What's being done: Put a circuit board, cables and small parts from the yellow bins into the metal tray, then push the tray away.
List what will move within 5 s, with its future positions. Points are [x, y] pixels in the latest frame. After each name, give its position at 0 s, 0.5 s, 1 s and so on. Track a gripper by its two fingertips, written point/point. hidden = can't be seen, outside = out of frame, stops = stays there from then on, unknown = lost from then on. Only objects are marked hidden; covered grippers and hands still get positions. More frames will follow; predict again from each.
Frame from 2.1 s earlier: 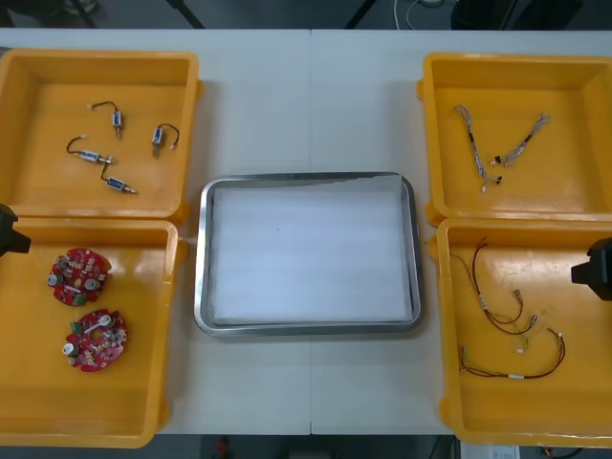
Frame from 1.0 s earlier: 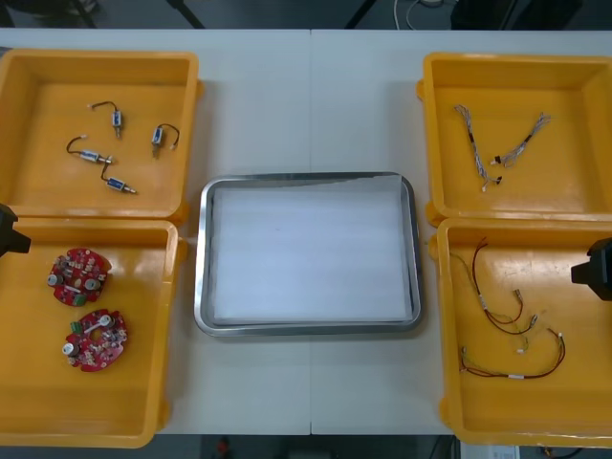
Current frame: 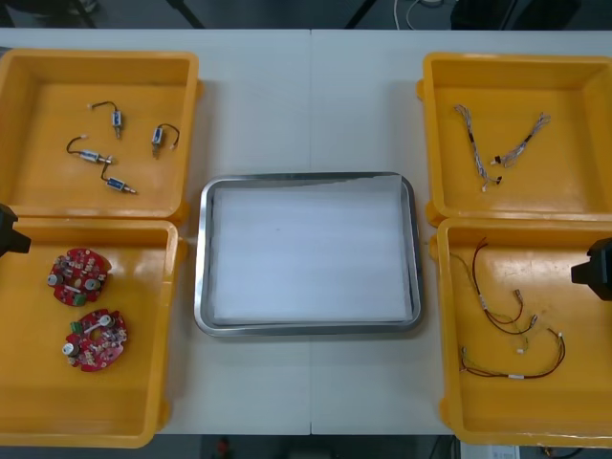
left gripper: [28, 251]/[30, 240] [28, 251]/[30, 240] [28, 251]/[30, 240] [28, 251]/[30, 240] [36, 252]/[38, 242] [70, 253]/[73, 243] [87, 267]/[90, 257] [105, 281]/[107, 272] [112, 289]/[115, 278] [105, 286]/[108, 274] [91, 285]/[94, 276]
right gripper: [573, 280]/[572, 269] [573, 280]/[572, 269] [573, 280]/[572, 269] [573, 280]/[572, 269] [574, 286]/[573, 274] [574, 313]/[573, 301] [560, 336]/[560, 325] [547, 358]/[547, 348] [535, 378]/[536, 368] [526, 393]/[529, 382] [521, 393]/[528, 376]

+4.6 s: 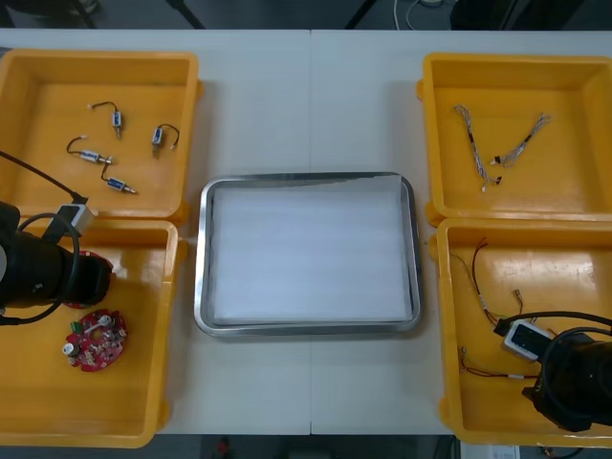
red circuit board: [81, 279] [66, 282] [64, 273] [70, 257] [115, 251] [178, 262] [220, 275] [237, 283] [248, 289] stops
red, black and yellow cable: [514, 364] [514, 364] [515, 361] [518, 357] [530, 349] [553, 326] [573, 294] [575, 272] [571, 266] [565, 262] [559, 257]
left gripper: [103, 285]/[106, 273] [88, 286]/[90, 277] [87, 277]/[88, 269] [94, 261]/[96, 254] [140, 256]/[142, 249] [203, 267]/[205, 260] [245, 279]/[247, 272] [260, 288]/[262, 280] [261, 287]/[266, 277] [242, 268]/[253, 258] [223, 249]/[240, 238]
right gripper: [524, 396]/[528, 384] [520, 392]/[528, 374] [519, 385]/[526, 369] [520, 376]/[524, 367] [538, 368]/[541, 361] [576, 344]/[579, 336] [604, 312]/[607, 304] [606, 290]/[609, 281] [600, 282]/[603, 272] [593, 276]/[595, 266] [585, 270]/[587, 260]

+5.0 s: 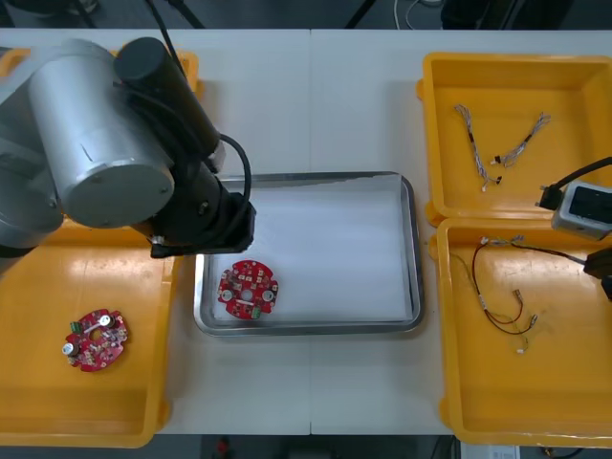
red, black and yellow cable: [559, 257] [478, 241] [405, 232] [371, 256] [344, 278] [343, 284] stops
small blue solenoid with wire: hidden hidden [89, 154] [89, 154] [89, 154] [89, 154] [89, 154] [89, 154] [88, 154] [84, 147] [100, 145]
left gripper: [223, 249]/[240, 238] [147, 211]/[177, 197] [83, 178]/[123, 160] [71, 157]/[105, 135] [63, 142]/[92, 117] [74, 151]/[100, 127] [80, 163]/[105, 141] [84, 166]/[102, 148] [88, 162]/[96, 152] [83, 156]/[92, 147] [98, 155]/[109, 148]
right gripper: [585, 270]/[587, 260] [496, 251]/[497, 242] [418, 241]/[418, 233] [383, 268]/[383, 261] [355, 293]/[355, 285] [358, 300]/[358, 284] [368, 283]/[368, 260] [398, 244]/[397, 224] [456, 205]/[449, 188] [519, 180]/[505, 163] [551, 163]/[529, 147]

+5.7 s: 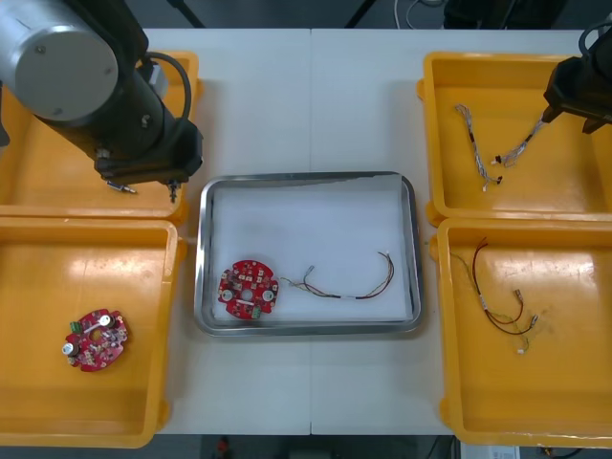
small blue solenoid with wire: [168, 174] [199, 197] [225, 216] [233, 220] [242, 223] stops
grey bundled cable: [521, 144] [521, 144] [521, 144] [521, 144] [521, 144] [521, 144] [520, 144] [534, 119] [534, 90] [477, 72] [408, 106]
left gripper: [165, 184]/[178, 181] [195, 205]/[207, 202] [220, 223]/[232, 219] [226, 226]/[242, 222] [232, 230]/[252, 224] [227, 212]/[253, 205] [169, 167]/[208, 159] [109, 126]/[147, 120] [86, 111]/[121, 104] [90, 118]/[120, 113] [102, 122]/[128, 120]
right gripper: [586, 131]/[545, 120] [567, 137]/[533, 121] [550, 144]/[522, 123] [541, 154]/[516, 132] [532, 163]/[510, 140] [523, 161]/[513, 147] [520, 156]/[514, 150] [539, 127]/[532, 121] [540, 95]/[532, 90] [488, 81]/[480, 76] [415, 106]/[411, 98]

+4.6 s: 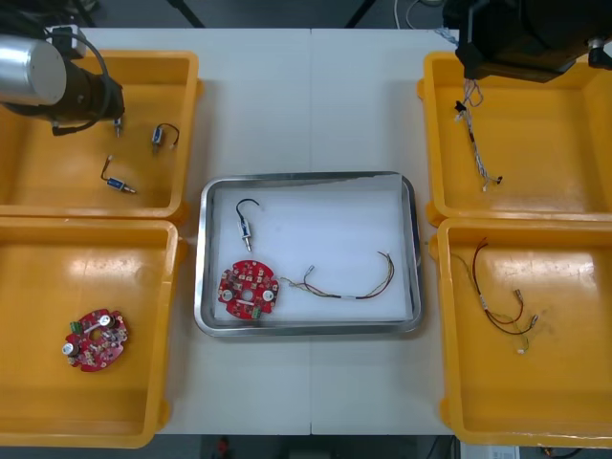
small blue solenoid with wire: [113, 117] [113, 117] [113, 117] [113, 118] [115, 122] [119, 125] [123, 128] [159, 151] [209, 189] [235, 207] [253, 219]
grey bundled cable: [463, 69] [394, 115] [358, 179] [343, 217] [343, 225] stops
left gripper: [92, 120]/[121, 116] [104, 122]/[130, 121] [109, 121]/[125, 121] [110, 123]/[122, 123] [112, 127]/[124, 127] [115, 132]/[127, 133] [119, 137]/[131, 138] [155, 160]/[168, 161] [207, 196]/[218, 196] [232, 213]/[243, 211] [250, 224]/[260, 220]
right gripper: [475, 78]/[467, 75] [400, 113]/[397, 104] [364, 179]/[363, 171] [347, 218]/[347, 211] [356, 224]/[355, 214] [375, 220]/[373, 207] [394, 215]/[390, 199] [447, 216]/[442, 199] [519, 209]/[516, 196] [545, 233]/[544, 220] [559, 264]/[559, 252]

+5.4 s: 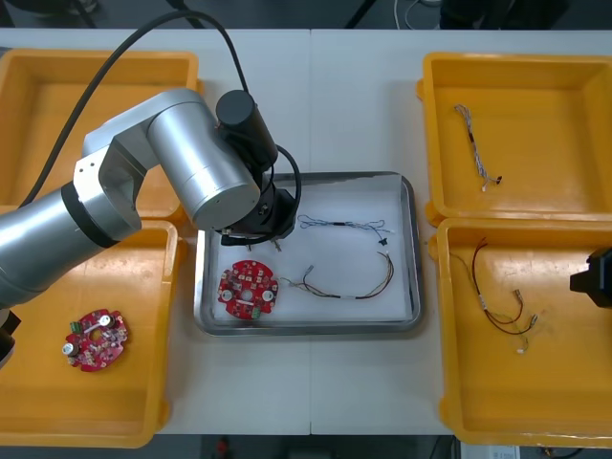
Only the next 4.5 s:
red circuit board: [248, 289] [248, 289] [248, 289] [248, 289] [248, 289] [248, 289] [248, 289] [248, 286] [249, 278] [250, 270]
red, black and yellow cable: [341, 283] [341, 283] [341, 283] [341, 283] [341, 283] [341, 283] [341, 283] [342, 280] [342, 272] [342, 264]
small blue solenoid with wire: [245, 225] [245, 225] [245, 225] [245, 225] [245, 225] [245, 225] [245, 225] [245, 222] [247, 215] [248, 207]
small blue solenoid with wire: [268, 229] [268, 229] [268, 229] [268, 229] [268, 229] [268, 229] [268, 229] [268, 226] [269, 219] [270, 211]
grey bundled cable: [345, 227] [345, 227] [345, 227] [345, 227] [345, 227] [345, 227] [345, 227] [345, 224] [346, 217] [347, 209]
metal tray: [309, 254] [309, 254] [309, 254] [309, 254] [309, 254] [309, 254] [309, 254] [309, 251] [310, 243] [311, 235]
left gripper: [264, 233]/[274, 228] [250, 220]/[274, 210] [164, 184]/[203, 177] [94, 177]/[130, 171] [68, 206]/[75, 196] [46, 238]/[49, 226] [30, 251]/[33, 240] [21, 259]/[24, 248] stops
right gripper: [571, 290]/[571, 277] [572, 290]/[572, 277] [557, 280]/[556, 267] [480, 277]/[475, 265] [390, 293]/[388, 284] [320, 314]/[321, 306] [310, 332]/[310, 324] [303, 340]/[303, 332] [301, 331]/[301, 323] [299, 322]/[299, 314]

